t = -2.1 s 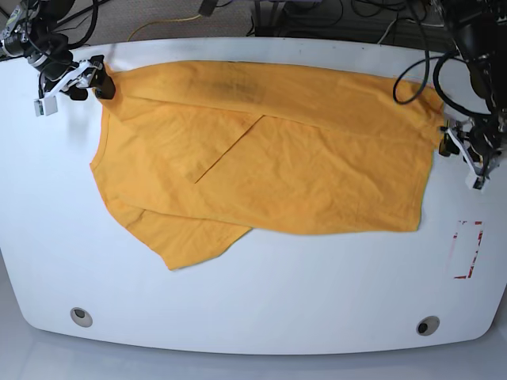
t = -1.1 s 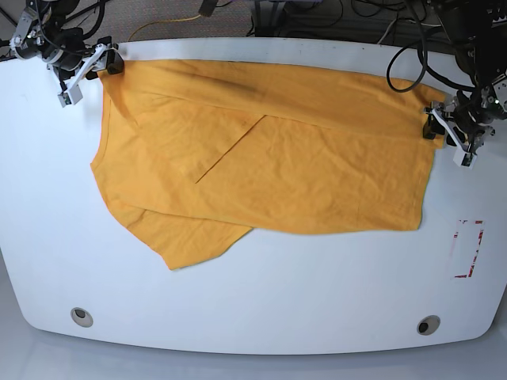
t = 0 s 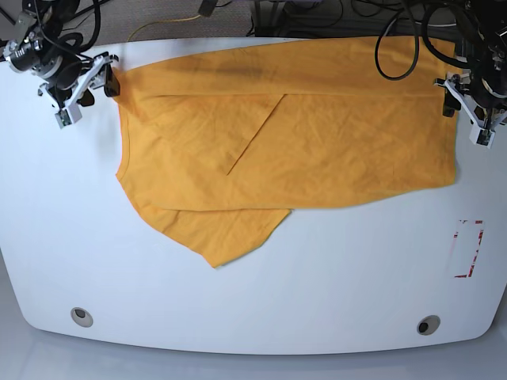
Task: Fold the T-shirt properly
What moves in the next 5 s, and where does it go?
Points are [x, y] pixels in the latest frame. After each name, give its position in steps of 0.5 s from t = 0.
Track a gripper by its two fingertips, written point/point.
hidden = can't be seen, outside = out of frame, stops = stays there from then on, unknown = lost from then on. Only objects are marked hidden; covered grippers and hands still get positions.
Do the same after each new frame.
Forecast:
orange T-shirt: [279, 133] [279, 133] [279, 133] [279, 133] [279, 133] [279, 133] [279, 133] [274, 139] [269, 142] stops
robot's left gripper: [472, 122]/[449, 115] [473, 152]/[450, 148] [484, 162]/[461, 161] [484, 156]/[462, 155] [505, 166]/[472, 174] [482, 187]/[452, 199] [460, 183]/[436, 191] [438, 205]/[437, 205] [446, 224]/[445, 224] [470, 197]/[442, 202] [448, 198]/[422, 205]
robot's right gripper: [117, 99]/[95, 107] [117, 163]/[96, 168] [126, 214]/[108, 214] [161, 231]/[144, 230] [178, 230]/[174, 230] [178, 230]/[177, 230] [177, 229]/[176, 229] [169, 244]/[168, 245] [140, 243]/[139, 243] [150, 232]/[149, 233] [158, 232]/[157, 232]

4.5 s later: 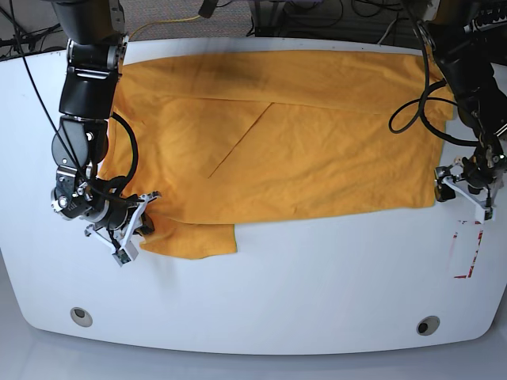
orange T-shirt: [269, 142] [269, 142] [270, 143] [271, 143] [274, 143] [278, 128] [285, 117] [285, 113] [285, 113] [282, 121] [279, 126]
robot's left gripper: [470, 197]/[442, 202] [448, 198]/[422, 205] [415, 207]/[411, 207] [429, 219]/[427, 219] [435, 215]/[433, 215] [445, 188]/[443, 188] [454, 163]/[450, 162] [470, 165]/[442, 152] [471, 127]/[444, 118] [449, 123]/[429, 116] [427, 151]/[406, 141]
robot's right gripper: [150, 232]/[149, 233] [158, 232]/[157, 232] [156, 232]/[155, 232] [150, 247]/[149, 247] [121, 233]/[119, 233] [121, 175]/[120, 176] [144, 135]/[142, 135] [154, 123]/[128, 135] [180, 144]/[153, 154] [179, 135]/[156, 141] [147, 146]/[125, 150]

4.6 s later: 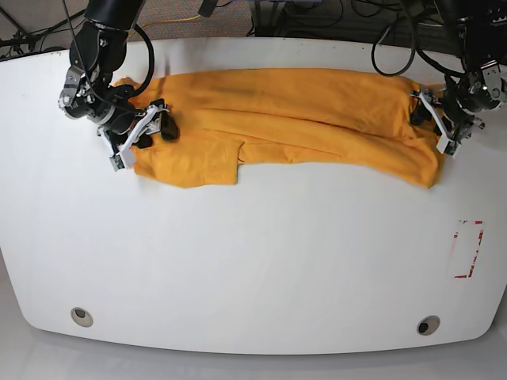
orange T-shirt: [281, 123] [278, 127] [275, 131] [274, 132] [276, 134] [276, 133] [275, 129] [276, 124] stops
robot's left gripper: [437, 133]/[417, 125] [436, 163]/[415, 154] [446, 203]/[418, 195] [419, 200]/[393, 197] [406, 197]/[404, 196] [425, 202]/[423, 201] [435, 157]/[433, 156] [462, 141]/[445, 136] [469, 115]/[452, 109] [449, 127]/[431, 123] [445, 124]/[429, 121]
robot's right gripper: [173, 139]/[151, 144] [146, 147]/[124, 151] [153, 143]/[130, 148] [153, 143]/[131, 148] [153, 143]/[131, 148] [154, 144]/[132, 149] [156, 145]/[134, 149] [156, 145]/[134, 149] [157, 145]/[135, 150] stops

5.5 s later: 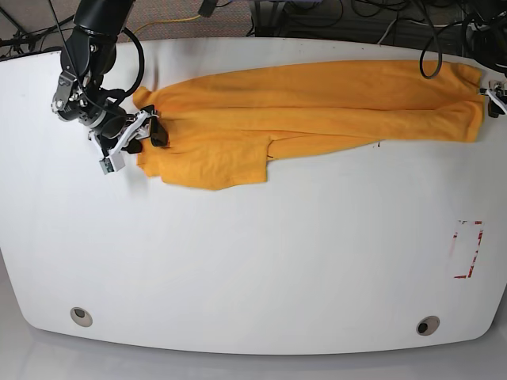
orange T-shirt: [298, 116] [295, 117] [297, 118] [298, 121] [294, 122] [291, 124] [287, 124] stops
robot's left gripper: outside/[494, 120] [496, 124]/[480, 122] [466, 114]/[450, 112] [467, 116]/[452, 115] [467, 117]/[452, 115] [458, 129]/[442, 126] [448, 139]/[433, 134] [444, 144]/[429, 139] [448, 158]/[432, 154] [474, 150]/[451, 152] [469, 147]/[447, 150]
robot's right gripper: [161, 147]/[140, 151] [161, 145]/[138, 150] [155, 171]/[131, 177] [188, 188]/[167, 195] [202, 189]/[190, 193] [178, 187]/[177, 187] [154, 151]/[153, 151] [142, 142]/[119, 149] [160, 144]/[137, 153] [181, 121]/[161, 126] [187, 120]/[167, 127]

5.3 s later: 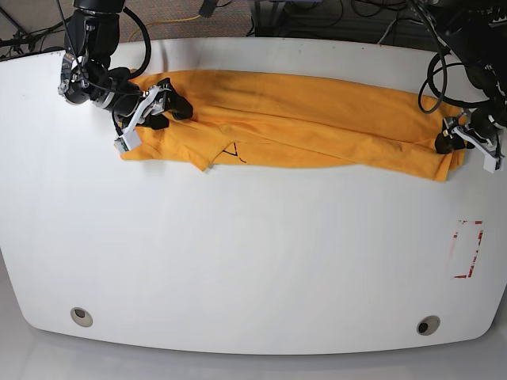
orange T-shirt: [286, 123] [279, 124] [272, 125] [261, 125] [247, 125] [243, 125] [242, 125] [241, 127] stops
robot's left gripper: [465, 148]/[444, 152] [441, 157]/[433, 157] [429, 166]/[425, 165] [346, 156]/[342, 153] [305, 161]/[301, 158] [296, 165]/[279, 149] [288, 177]/[270, 160] [348, 161]/[334, 151] [348, 137]/[344, 135] stops
robot's right gripper: [187, 119]/[167, 126] [187, 120]/[167, 127] [182, 120]/[169, 124] [181, 120]/[168, 124] [180, 120]/[167, 125] [180, 121]/[166, 125] [179, 123]/[167, 127] [177, 138]/[161, 144] [109, 142]/[92, 138] [141, 130]/[126, 124] [158, 133]/[154, 132]

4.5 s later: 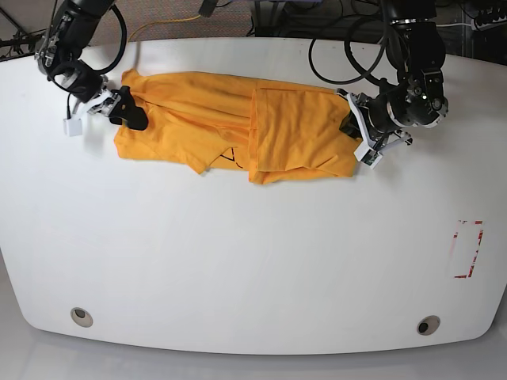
orange T-shirt: [238, 127] [239, 128] [241, 142] [257, 156] [267, 156] [275, 157] [285, 156] [296, 156] stops
robot's left gripper: [348, 138]/[344, 136] [346, 135]/[342, 133] [335, 139]/[331, 137] [317, 137]/[313, 134] [317, 137]/[313, 134] [317, 140]/[313, 137] [364, 160]/[359, 159] [394, 164]/[390, 163] [423, 165]/[419, 164] [421, 160]/[417, 159] [421, 155]/[416, 154]
robot's right gripper: [141, 130]/[126, 124] [158, 133]/[154, 132] [176, 156]/[174, 156] [239, 176]/[237, 177] [274, 174]/[272, 176] [310, 145]/[293, 165] [327, 137]/[305, 170] [316, 152]/[295, 180] [320, 131]/[304, 162] [322, 130]/[309, 160] [326, 167]/[325, 169]

